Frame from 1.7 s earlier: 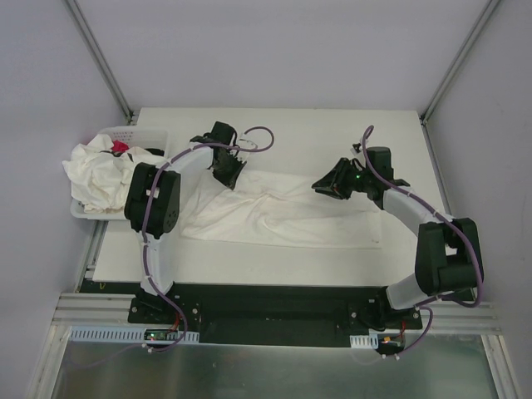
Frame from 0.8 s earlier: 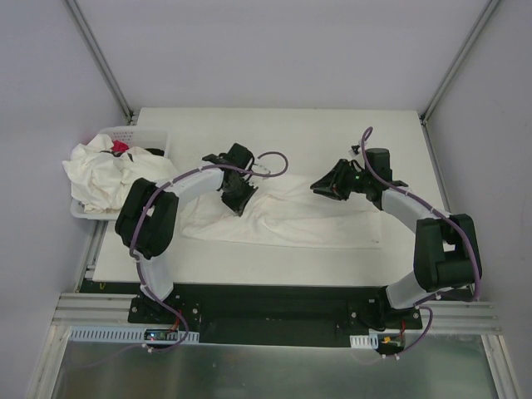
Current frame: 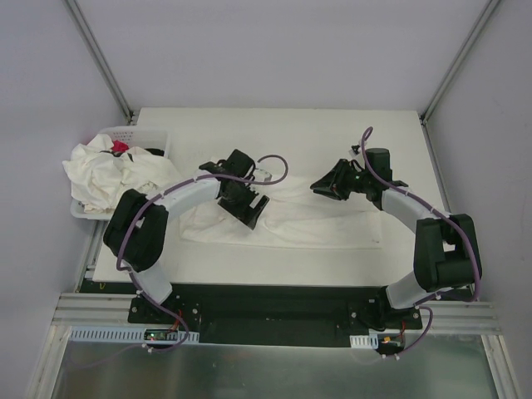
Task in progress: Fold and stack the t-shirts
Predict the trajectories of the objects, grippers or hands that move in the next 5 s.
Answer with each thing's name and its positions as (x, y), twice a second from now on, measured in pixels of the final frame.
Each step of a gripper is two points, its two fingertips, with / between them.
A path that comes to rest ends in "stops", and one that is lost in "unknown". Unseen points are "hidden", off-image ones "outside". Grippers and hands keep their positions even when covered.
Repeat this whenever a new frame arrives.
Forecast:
white t-shirt: (278, 211) (278, 211) (278, 211) (278, 211) (278, 211) (278, 202) (278, 185) stops
robot's left gripper: (237, 214)/(255, 227) (228, 179)/(252, 188) (219, 188)/(243, 185) (207, 191)/(229, 182) (204, 195)/(223, 182) (207, 176)/(225, 164) (213, 147)/(228, 135) (220, 140)/(234, 128) stops
robot's right gripper: (312, 187)/(314, 190) (312, 187)/(314, 190) (315, 188)/(316, 189) (318, 186)/(319, 188) (319, 185)/(321, 186) (319, 183)/(321, 185) (324, 184)/(326, 186) (333, 201)/(338, 205) (337, 233)/(346, 238) (336, 248)/(346, 254) (337, 247)/(345, 253)

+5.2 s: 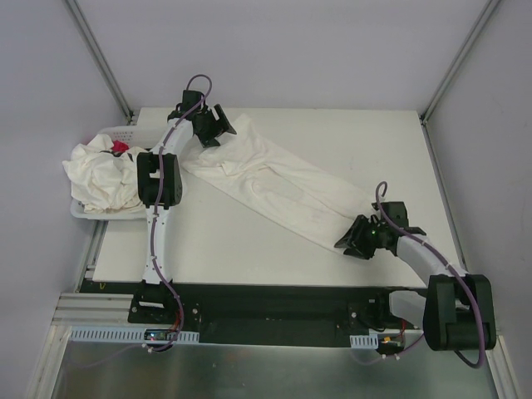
white t-shirt: (275, 182) (275, 182) (260, 189) (250, 195) (249, 199) (253, 202) (253, 202) (253, 202) (253, 202) (254, 202) (261, 201)
robot's left gripper: (221, 143)/(236, 132) (221, 143)/(236, 133) (221, 143)/(236, 132) (221, 142)/(236, 132) (232, 138)/(247, 128) (232, 141)/(247, 131) (216, 132)/(235, 124) (211, 138)/(230, 131) (209, 138)/(229, 131) stops
robot's right gripper: (336, 245)/(344, 251) (337, 246)/(337, 246) (299, 263)/(299, 263) (262, 266)/(262, 266) (259, 272)/(263, 272) (269, 247)/(277, 246) (280, 165)/(288, 168) (283, 160)/(290, 164) (272, 159)/(278, 164) (261, 166)/(264, 168) (274, 165)/(274, 165)

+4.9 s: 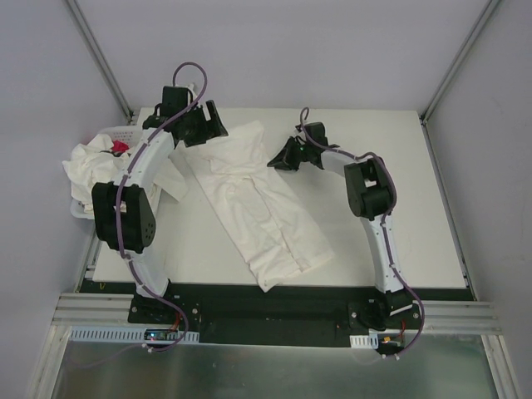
white t-shirt: (256, 202) (296, 195) (306, 198) stops
robot's left gripper: (207, 140)/(228, 133) (206, 142)/(227, 135) (213, 142)/(233, 136) (251, 143)/(267, 136) (283, 150)/(295, 142) (286, 150)/(297, 142) (298, 153)/(309, 144) (298, 154)/(308, 146) (281, 148)/(293, 142) (284, 146)/(295, 140) (290, 147)/(301, 141)
robot's right gripper: (270, 166)/(270, 166) (323, 166)/(323, 166) (340, 172)/(343, 176) (364, 152)/(366, 156) (359, 157)/(361, 161) (358, 159)/(360, 163) stops

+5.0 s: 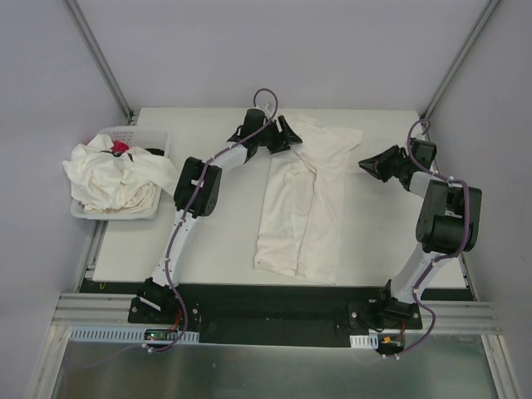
robot's left gripper: (291, 147)/(301, 141) (295, 148)/(300, 145) (298, 148)/(299, 147) (295, 152)/(296, 151) (291, 146)/(292, 145) (276, 145)/(277, 144) (275, 155)/(279, 153) (267, 167)/(274, 165) (261, 169)/(268, 167) (244, 203)/(255, 201) (233, 236)/(248, 233)
robot's right gripper: (360, 163)/(361, 164) (360, 163)/(360, 164) (359, 166)/(359, 166) (358, 167)/(359, 168) (358, 168)/(358, 168) (356, 169)/(356, 169) (356, 169)/(356, 169) (354, 167)/(354, 168) (317, 166)/(319, 170) (328, 196)/(334, 202) (329, 233)/(338, 241)

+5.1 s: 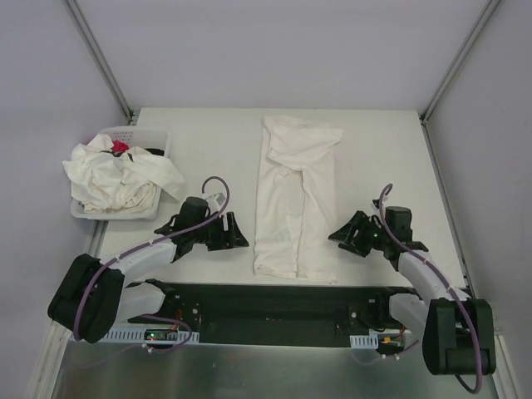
robot's left gripper: (233, 245)/(248, 243) (237, 252)/(251, 251) (244, 258)/(256, 257) (253, 260)/(264, 259) (251, 267)/(262, 265) (251, 268)/(263, 266) (253, 267)/(264, 264) (253, 267)/(265, 265) (254, 267)/(265, 264) (261, 267)/(267, 266) (265, 267)/(270, 266)
robot's right gripper: (330, 237)/(339, 244) (333, 253)/(343, 261) (335, 264)/(345, 272) (333, 264)/(343, 273) (330, 262)/(340, 272) (325, 262)/(335, 271) (327, 263)/(338, 272) (329, 268)/(341, 277) (323, 263)/(334, 273) (315, 262)/(326, 271) (317, 263)/(325, 270)

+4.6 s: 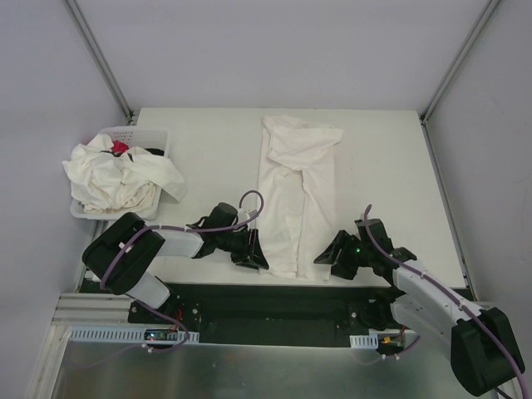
white t-shirt: (297, 198) (297, 198) (297, 198) (297, 198) (297, 194) (298, 187) (299, 177) (299, 172) (298, 169) stops
robot's left gripper: (263, 267)/(269, 266) (266, 267)/(270, 266) (266, 267)/(270, 266) (267, 267)/(268, 267) (268, 258)/(269, 258) (270, 247)/(271, 247) (272, 218)/(273, 218) (271, 198)/(272, 199) (273, 184)/(274, 184) (273, 176)/(274, 176) (273, 168)/(274, 168)
robot's right gripper: (315, 262)/(326, 271) (318, 265)/(325, 270) (320, 266)/(323, 269) (322, 268)/(322, 268) (321, 264)/(321, 264) (323, 239)/(323, 239) (325, 225)/(325, 225) (328, 198)/(328, 198) (327, 185)/(327, 185) (324, 173)/(324, 173) (324, 167)/(324, 167)

